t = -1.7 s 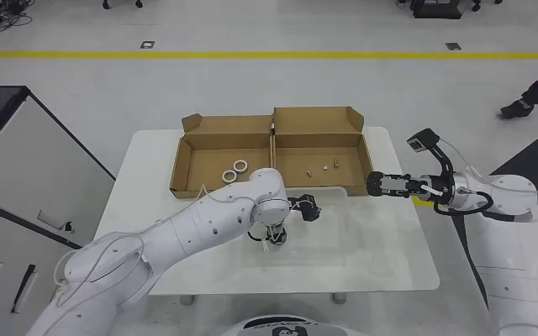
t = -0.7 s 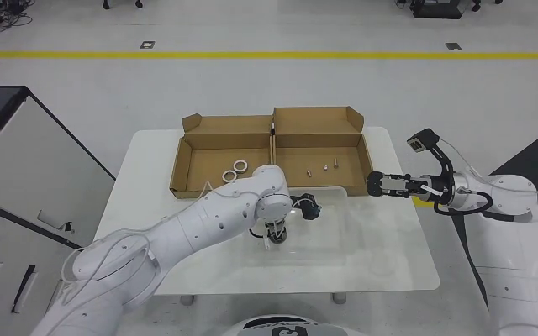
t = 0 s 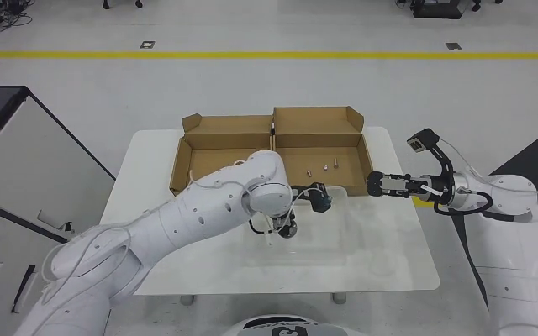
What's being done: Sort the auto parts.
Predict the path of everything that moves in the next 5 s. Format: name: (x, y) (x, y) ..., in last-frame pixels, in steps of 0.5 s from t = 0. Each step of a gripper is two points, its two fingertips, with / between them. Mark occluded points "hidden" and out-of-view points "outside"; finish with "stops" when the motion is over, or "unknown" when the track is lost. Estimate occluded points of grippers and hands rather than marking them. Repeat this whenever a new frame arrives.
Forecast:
metal flange with four holes: (288, 229) (291, 222) (295, 215) (299, 207) (295, 182) (293, 167) (293, 167) (288, 170) (246, 157) (171, 127) (184, 131)
robot's left gripper: (285, 223)/(286, 231) (286, 223)/(287, 231) (293, 214)/(295, 222) (298, 203)/(297, 210) (292, 164)/(287, 170) (294, 164)/(288, 170) (294, 164)/(288, 170) (292, 167)/(282, 173) (262, 160)/(241, 164) (184, 125)/(157, 125) (189, 131)/(164, 132)

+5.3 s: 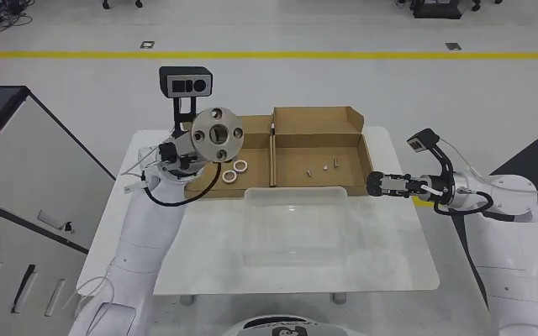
metal flange with four holes: (218, 134) (189, 128) (193, 121) (215, 120) (233, 120) (250, 118) (268, 115) (271, 119) (257, 122) (232, 124) (218, 135)
robot's left gripper: (230, 135)/(210, 138) (223, 135)/(201, 138) (199, 120)/(176, 123) (239, 122)/(223, 126) (223, 122)/(204, 124) (251, 113)/(238, 116) (277, 112)/(277, 115) (265, 120)/(271, 123) (252, 121)/(259, 124) (227, 120)/(234, 123) (213, 135)/(220, 138)

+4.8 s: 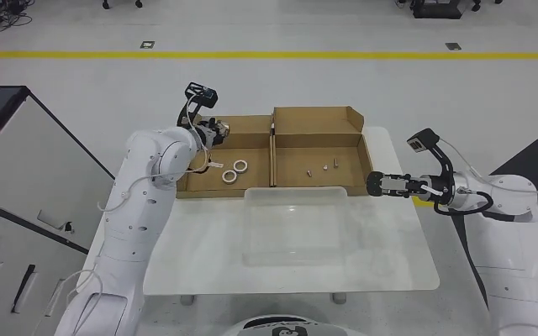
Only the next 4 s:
metal flange with four holes: (220, 129) (214, 144) (214, 156) (213, 160) (212, 165) (212, 169) (215, 172) (217, 174) hidden
robot's left gripper: (215, 127)/(222, 130) (209, 143)/(216, 145) (208, 155)/(215, 157) (211, 165)/(217, 167) (211, 168)/(217, 170) (211, 169)/(217, 171) (202, 168)/(230, 176) (206, 157)/(242, 169) (223, 152)/(254, 174)

